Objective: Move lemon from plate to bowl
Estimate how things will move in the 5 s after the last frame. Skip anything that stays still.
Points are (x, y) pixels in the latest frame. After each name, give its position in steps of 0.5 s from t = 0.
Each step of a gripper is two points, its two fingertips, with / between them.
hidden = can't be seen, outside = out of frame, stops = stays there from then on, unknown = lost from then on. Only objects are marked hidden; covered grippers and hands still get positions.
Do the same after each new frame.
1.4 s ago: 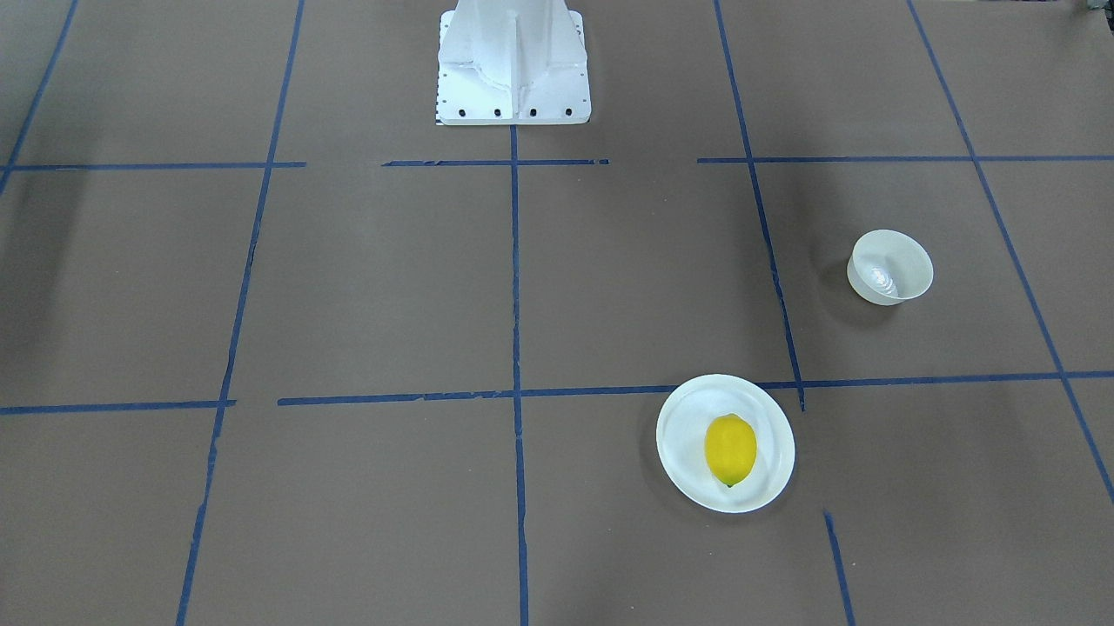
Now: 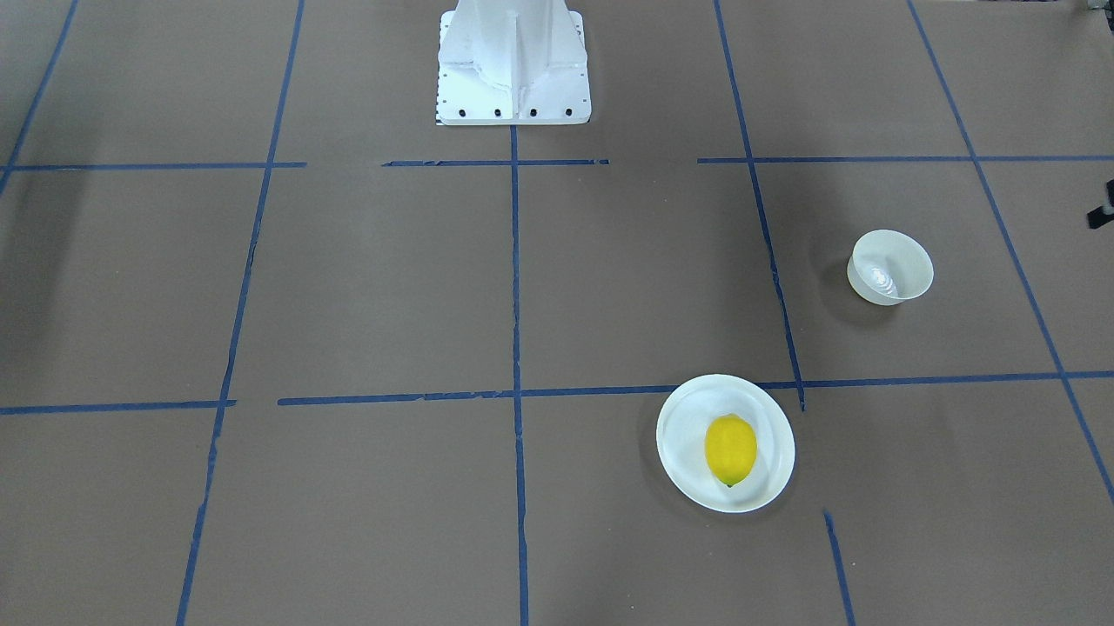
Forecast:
yellow lemon: (731, 450) (731, 450) (731, 450) (731, 450) (731, 450) (732, 451) (734, 454) (770, 412) (842, 325) (875, 282) (884, 268)
robot's left gripper: outside/(1098, 222) (938, 286)/(880, 262) (779, 336)/(718, 318) (754, 389)/(690, 378) (761, 421)/(697, 413) (760, 442)/(695, 436) (760, 459)/(702, 454) (765, 449)/(718, 447) (843, 343)/(797, 340) (914, 267)/(869, 264) (904, 254)/(862, 252)

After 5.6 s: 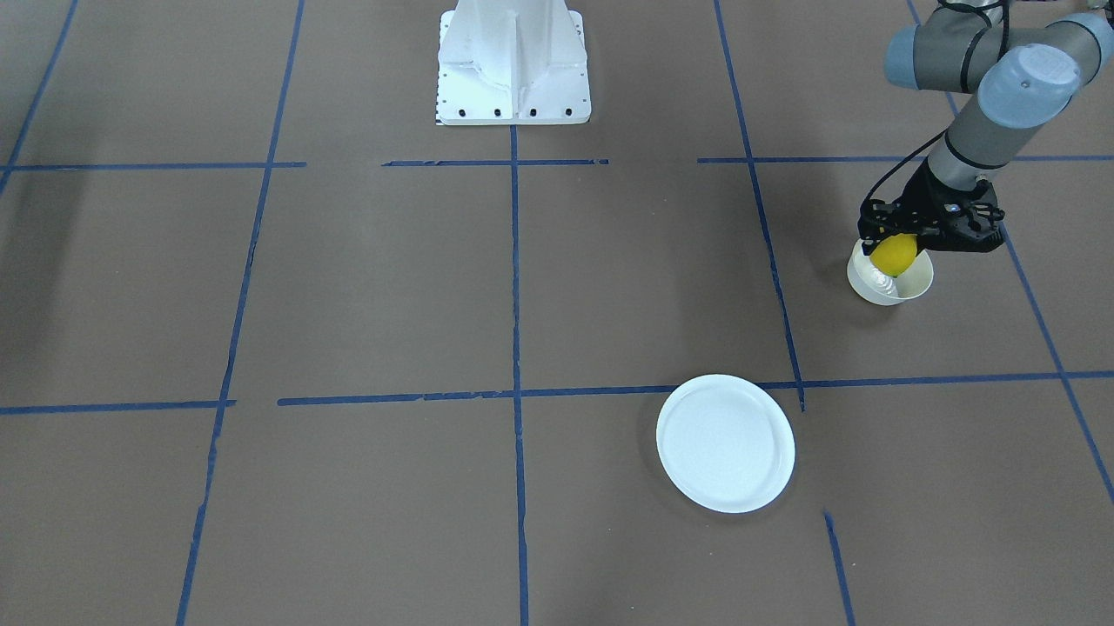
robot's left gripper: (907, 255)/(865, 254) (916, 255)/(864, 253) (969, 259)/(906, 250) outside/(1066, 247) outside outside outside outside outside outside outside

